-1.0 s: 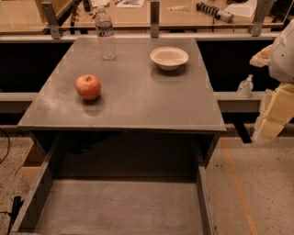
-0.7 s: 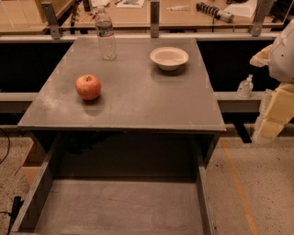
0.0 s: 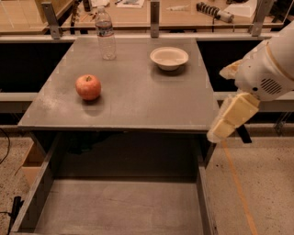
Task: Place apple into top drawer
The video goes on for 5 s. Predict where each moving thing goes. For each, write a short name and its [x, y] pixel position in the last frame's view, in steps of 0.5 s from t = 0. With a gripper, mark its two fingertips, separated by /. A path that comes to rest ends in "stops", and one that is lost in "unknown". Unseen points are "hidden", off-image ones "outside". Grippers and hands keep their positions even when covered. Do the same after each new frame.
red apple: [88, 87] [88, 87] [88, 87] [88, 87] [88, 87] [88, 87] [88, 87] [88, 87] [87, 86] [92, 89] [103, 97]
robot gripper with yellow fingers: [209, 139]/[220, 73] [165, 131]/[184, 73] [148, 126]/[171, 70] [139, 125]/[165, 70] [117, 121]/[147, 70] [92, 116]/[124, 68] [78, 109]/[110, 65] [72, 102]/[99, 67] [73, 98]/[87, 75] [79, 102]/[89, 80] [91, 111]/[99, 87]

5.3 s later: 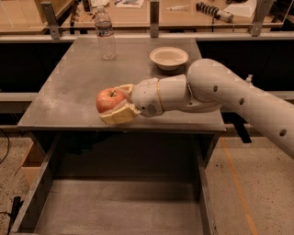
red apple: [111, 102] [120, 123] [121, 145] [117, 166] [112, 185] [115, 185] [118, 181] [122, 178] [130, 186] [138, 197] [143, 206]
robot gripper with yellow fingers: [100, 117]/[106, 92] [108, 140]/[113, 112] [109, 164]/[113, 133] [105, 185]/[110, 154] [100, 201]/[108, 174] [103, 201]/[112, 174] [107, 196]/[117, 171] [110, 194]/[123, 166] [112, 197]/[130, 158] [118, 193]/[136, 150] [130, 169]/[142, 143]

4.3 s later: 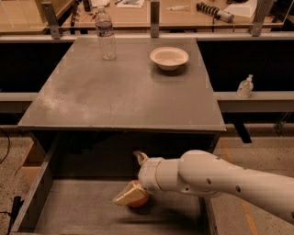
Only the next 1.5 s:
red apple: [136, 194] [141, 203] [146, 212] [150, 218]
robot gripper with yellow fingers: [113, 201]/[135, 152] [126, 177]/[140, 145] [139, 154]/[145, 139] [147, 138]/[149, 134]

